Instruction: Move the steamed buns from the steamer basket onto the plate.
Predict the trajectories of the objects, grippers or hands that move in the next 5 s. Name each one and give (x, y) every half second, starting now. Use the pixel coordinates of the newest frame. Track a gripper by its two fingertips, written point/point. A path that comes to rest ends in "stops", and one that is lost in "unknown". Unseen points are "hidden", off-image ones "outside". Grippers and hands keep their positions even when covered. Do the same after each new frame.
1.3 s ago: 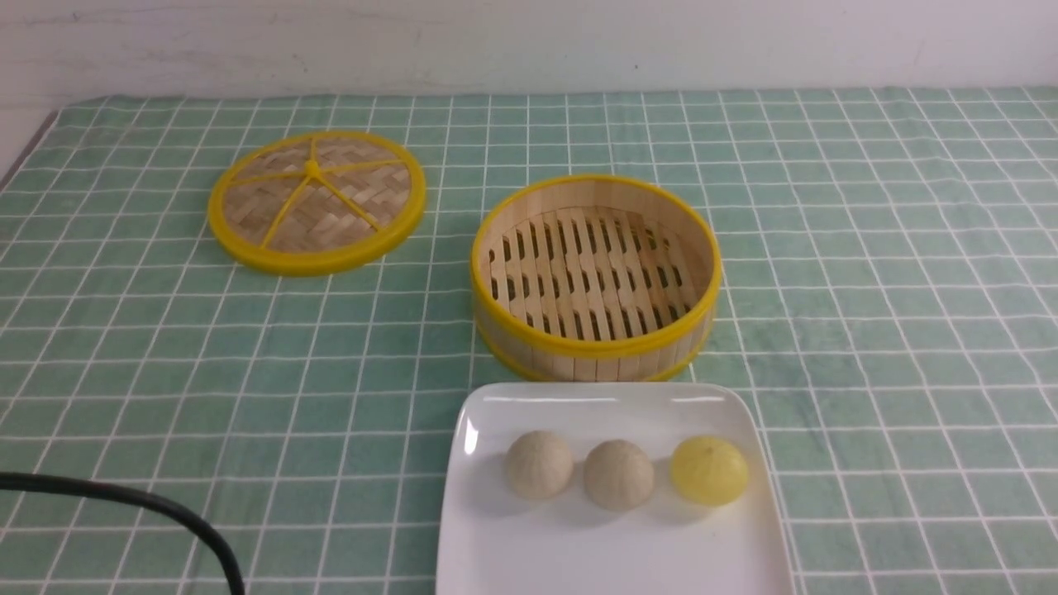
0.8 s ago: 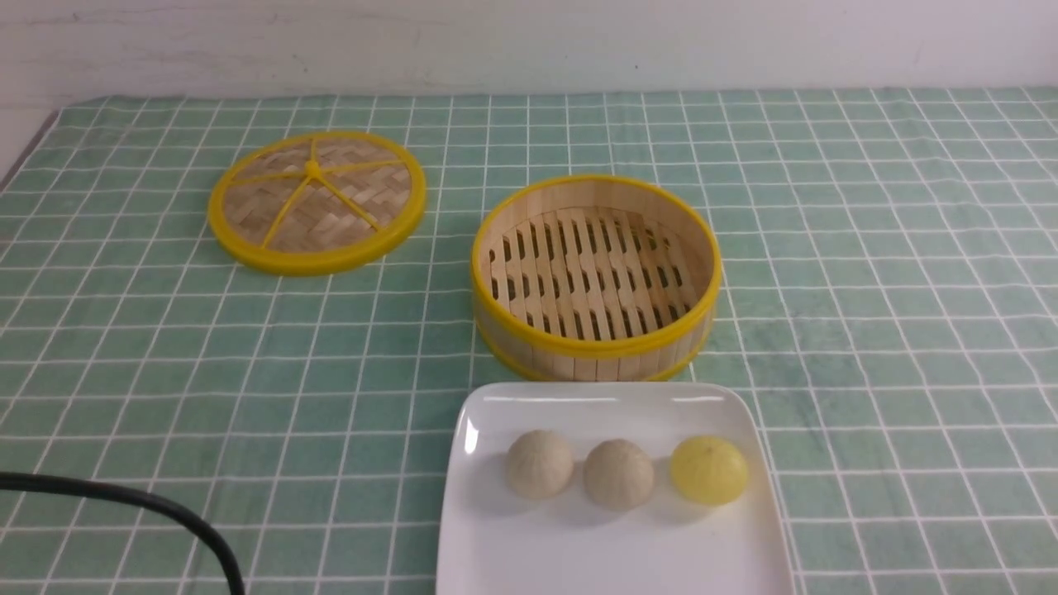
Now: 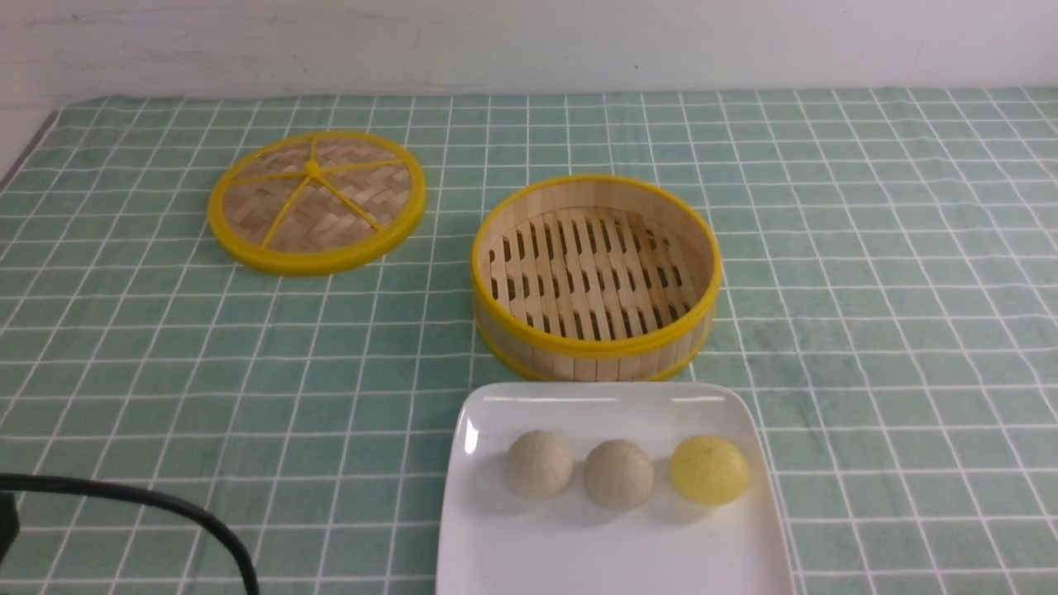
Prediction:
robot's left gripper: outside outside/(85, 586) outside stops

